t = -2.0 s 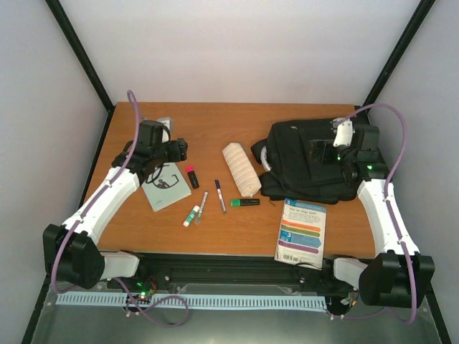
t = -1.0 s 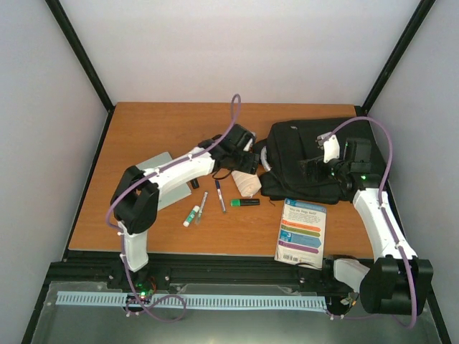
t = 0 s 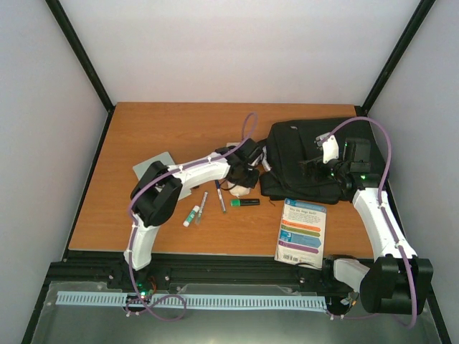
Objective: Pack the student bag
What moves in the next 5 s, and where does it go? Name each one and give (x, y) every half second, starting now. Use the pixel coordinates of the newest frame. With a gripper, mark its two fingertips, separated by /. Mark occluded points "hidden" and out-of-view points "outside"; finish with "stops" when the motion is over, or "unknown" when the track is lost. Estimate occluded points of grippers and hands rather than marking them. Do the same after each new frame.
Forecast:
black backpack: (318, 159) (318, 159) (318, 159) (318, 159) (311, 155) (288, 143) (278, 143) (274, 144) stops
book with colourful stripes: (301, 234) (301, 234) (301, 234) (301, 234) (302, 234) (303, 234) (309, 233) (311, 232) stops
beige quilted pencil case: (238, 169) (219, 159) (215, 157) (217, 157) (216, 157) (215, 157) (212, 156) stops
white marker with blue cap: (220, 196) (205, 192) stops
robot's left gripper: (248, 182)/(248, 182) (218, 170)/(219, 171) (238, 151)/(260, 154) (259, 138)/(280, 139) (255, 156)/(271, 156) (243, 164)/(260, 164) (253, 177)/(271, 179) (251, 180)/(272, 184) (239, 186)/(262, 191) (240, 193)/(259, 199) (246, 204)/(263, 210)
robot's right gripper: (298, 164)/(321, 155) (297, 165)/(320, 156) (315, 171)/(341, 164) (332, 199)/(356, 194) (324, 193)/(346, 188) (307, 169)/(327, 161) (306, 156)/(327, 151) (308, 153)/(331, 151) (312, 187)/(334, 179) (319, 211)/(334, 198) (324, 240)/(331, 228)

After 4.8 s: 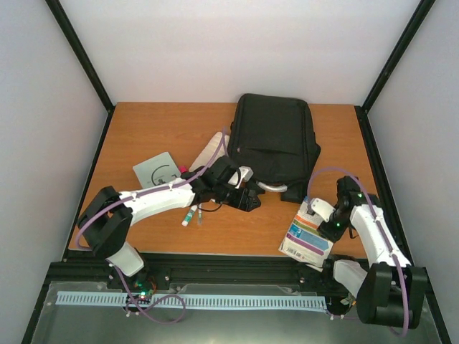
book with colourful stripes: (311, 232) (316, 225) (320, 217) (320, 217) (319, 216) (317, 213) (317, 211) (318, 212) (319, 213) (320, 209) (321, 204)
robot's left gripper: (243, 200)/(261, 205) (255, 212)/(270, 218) (269, 208)/(284, 214) (286, 205)/(301, 211) (290, 210)/(298, 215) (292, 211)/(294, 212) (296, 213)/(299, 214) (292, 211)/(297, 214) (294, 207)/(302, 211) (298, 209)/(300, 210) (299, 209)/(302, 210)
robot's right gripper: (322, 236)/(331, 224) (330, 225)/(338, 217) (342, 202)/(356, 196) (338, 217)/(351, 217) (332, 213)/(345, 215) (328, 207)/(339, 209) (329, 188)/(337, 189) (336, 201)/(350, 203) (333, 212)/(348, 216) (331, 200)/(342, 203) (332, 191)/(340, 193)

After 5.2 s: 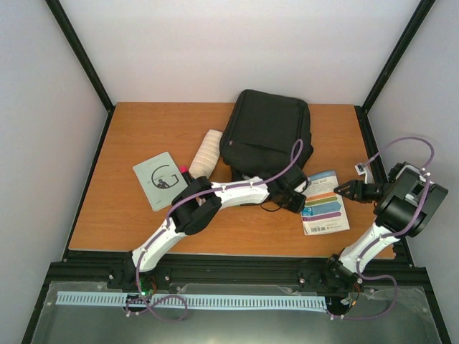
book with colourful stripes: (322, 203) (325, 200) (333, 191) (338, 170) (312, 155) (290, 143) (286, 149) (285, 149) (280, 153) (258, 176) (250, 206)
robot's left gripper: (300, 209)/(303, 210) (304, 208)/(306, 209) (298, 207)/(308, 211) (279, 201)/(295, 210) (251, 173)/(272, 183) (258, 161)/(274, 168) (274, 161)/(281, 167) (274, 163)/(275, 164) (269, 166)/(269, 167) (244, 186)/(245, 186) (235, 218)/(235, 219)
robot's right gripper: (334, 191)/(340, 193) (325, 195)/(328, 197) (336, 187)/(337, 187) (342, 168)/(342, 168) (306, 141)/(306, 141) (300, 140)/(300, 140) (295, 147)/(295, 147) (294, 143)/(294, 143) (294, 146)/(294, 144) (297, 155)/(307, 143) (276, 184)/(278, 160)

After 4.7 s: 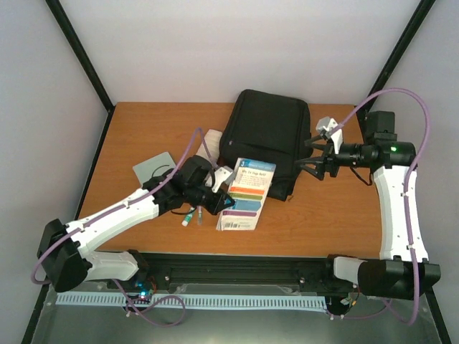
black backpack: (268, 140) (268, 140) (268, 140) (268, 140) (268, 140) (268, 140) (268, 140) (270, 140) (272, 139) (275, 139) (277, 143)
book with colourful stripes: (247, 194) (253, 216) (252, 209) (252, 206) (244, 197) (212, 170) (211, 168) (219, 171) (226, 173) (235, 177) (259, 185)
robot's left gripper: (234, 203)/(234, 203) (237, 221)/(237, 221) (237, 216)/(240, 222) (233, 216)/(234, 219) (227, 213)/(227, 213) (197, 185)/(198, 185) (206, 184)/(207, 184) (204, 189)/(204, 189) (207, 191)/(207, 191) (224, 196)/(224, 196) (248, 200)/(248, 200)
robot's right gripper: (296, 163)/(306, 144) (263, 198)/(261, 179) (260, 191)/(260, 191) (263, 187)/(263, 187) (267, 174)/(268, 165) (277, 178)/(284, 166) (274, 181)/(280, 168) (272, 177)/(276, 166) (281, 152)/(281, 152) (295, 135)/(296, 135) (297, 144)/(298, 143)

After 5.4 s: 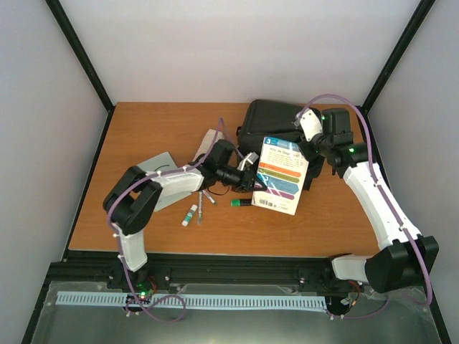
black backpack: (280, 144) (281, 146) (279, 148) (282, 150) (283, 151) (275, 154) (272, 154) (280, 150) stops
book with colourful stripes: (281, 176) (282, 184) (275, 184) (280, 175) (277, 172) (275, 173) (277, 172) (283, 168) stops
robot's left gripper: (266, 189)/(267, 189) (266, 196)/(266, 196) (262, 197)/(262, 197) (272, 182)/(272, 182) (259, 187)/(268, 182) (244, 199)/(257, 198) (244, 197)/(257, 201) (238, 191)/(251, 196) (250, 197)/(258, 207) (271, 193)/(275, 204) (277, 191)/(279, 200)
robot's right gripper: (302, 137)/(302, 137) (299, 141)/(299, 141) (298, 146)/(299, 145) (292, 157)/(292, 156) stops

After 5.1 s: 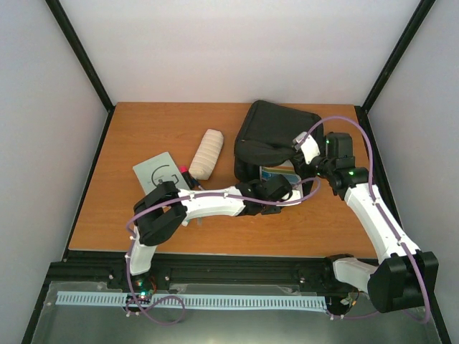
book with colourful stripes: (280, 170) hidden hidden hidden (285, 145) (285, 145) (285, 144) (285, 144) hidden hidden hidden
robot's left gripper: (276, 190)/(278, 199) (273, 187)/(273, 193) (273, 170)/(273, 177) (270, 158)/(270, 168) (267, 154)/(272, 177) (261, 161)/(278, 184) (218, 167)/(244, 178) (168, 177)/(195, 172) (148, 180)/(170, 166) (141, 193)/(160, 176) (139, 203)/(158, 185)
robot's right gripper: (293, 159)/(293, 158) (293, 159)/(293, 158) (292, 159)/(292, 159) (292, 158)/(293, 158) (294, 156)/(295, 156) (297, 156)/(297, 156) (297, 156)/(297, 156) (299, 162)/(299, 162) (289, 175)/(299, 163) (237, 169)/(242, 159) (189, 168)/(195, 162)

